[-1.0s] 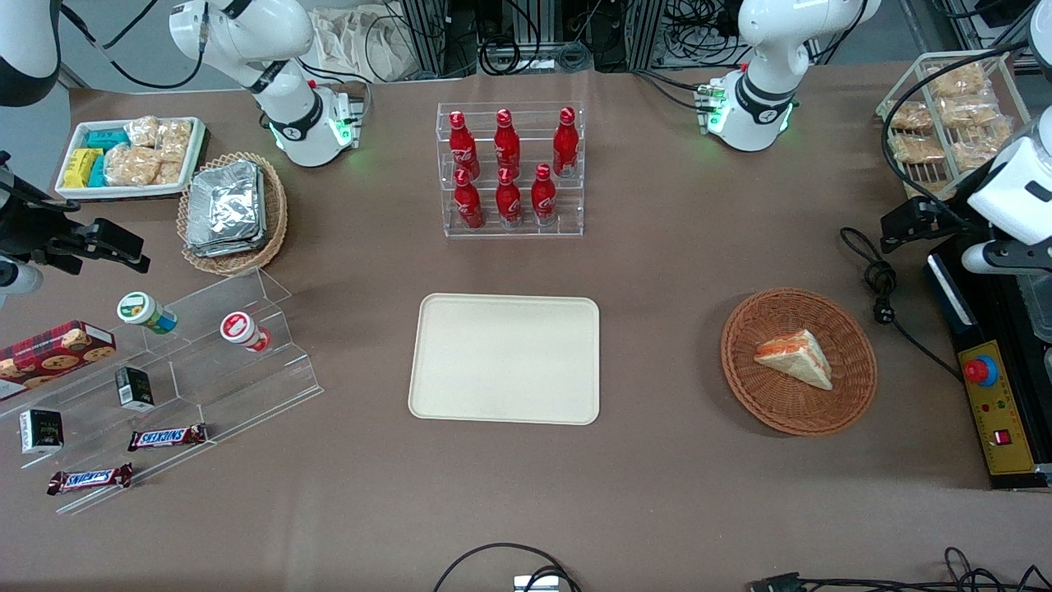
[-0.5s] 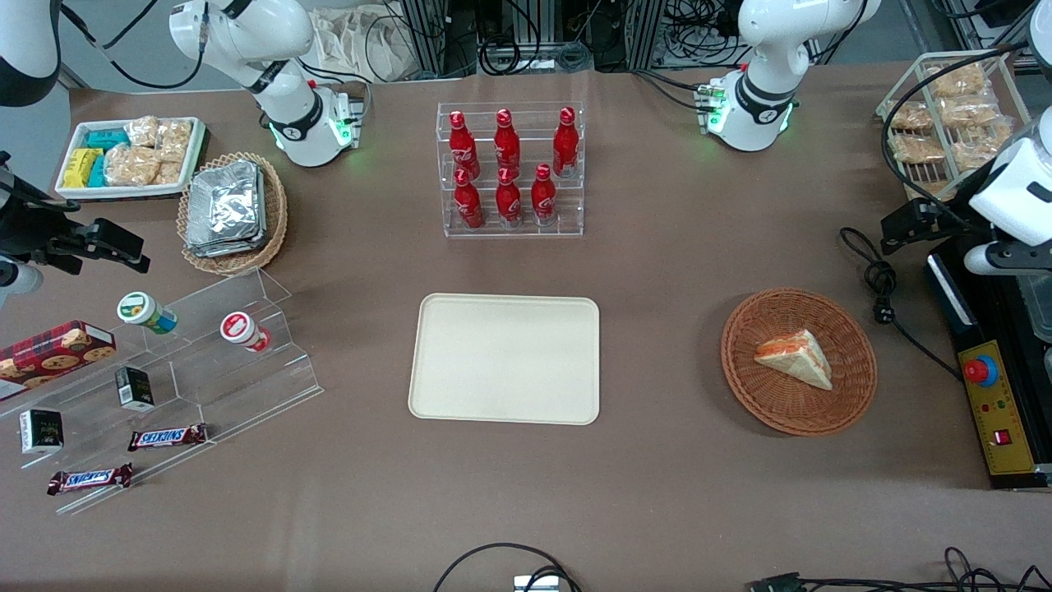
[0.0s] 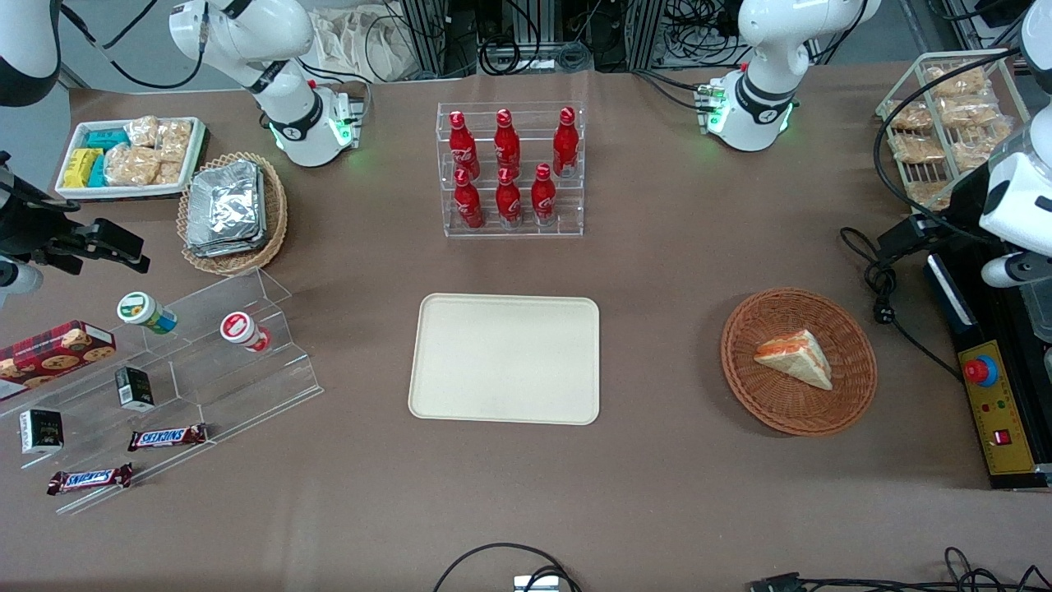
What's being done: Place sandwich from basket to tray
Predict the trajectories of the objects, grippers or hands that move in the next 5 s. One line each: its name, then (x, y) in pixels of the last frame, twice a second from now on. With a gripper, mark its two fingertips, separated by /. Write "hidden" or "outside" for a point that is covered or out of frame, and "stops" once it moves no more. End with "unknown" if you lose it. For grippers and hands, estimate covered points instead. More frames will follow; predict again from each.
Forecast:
triangular sandwich: (797, 357) (797, 357) (797, 357) (797, 357) (797, 357) (801, 357) (809, 358) (816, 358) (789, 337) (757, 313) (705, 306)
gripper: (883, 260)/(947, 245) (853, 296)/(904, 271) (816, 330)/(854, 299) (797, 341)/(827, 310) (796, 358)/(822, 326) (786, 361)/(810, 331) (792, 356)/(802, 343) (809, 356)/(817, 347) (807, 314)/(817, 310) (763, 278)/(775, 276) (698, 274)/(711, 274)

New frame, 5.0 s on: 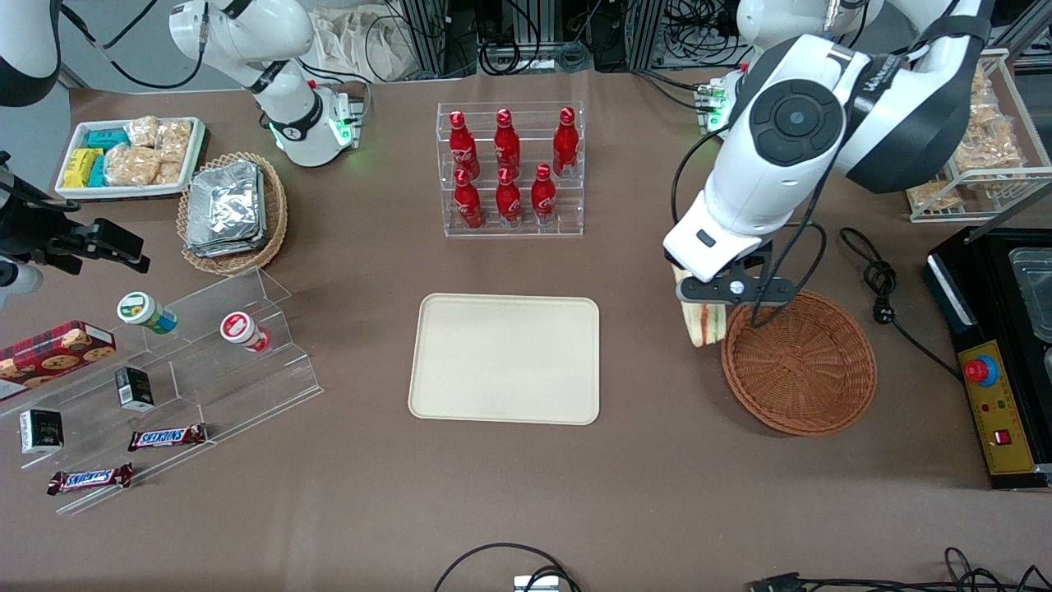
triangular sandwich: (700, 306) (658, 312) (613, 328) (593, 359) (580, 365) stops
gripper: (695, 274)/(708, 274) (654, 277)/(666, 278) (605, 299)/(616, 300) (594, 335)/(602, 336) (575, 344)/(583, 345) (570, 350)/(578, 351) (556, 354)/(592, 358) (552, 359)/(597, 361) (567, 363)/(618, 360) (637, 341)/(693, 336) (726, 289)/(790, 289)

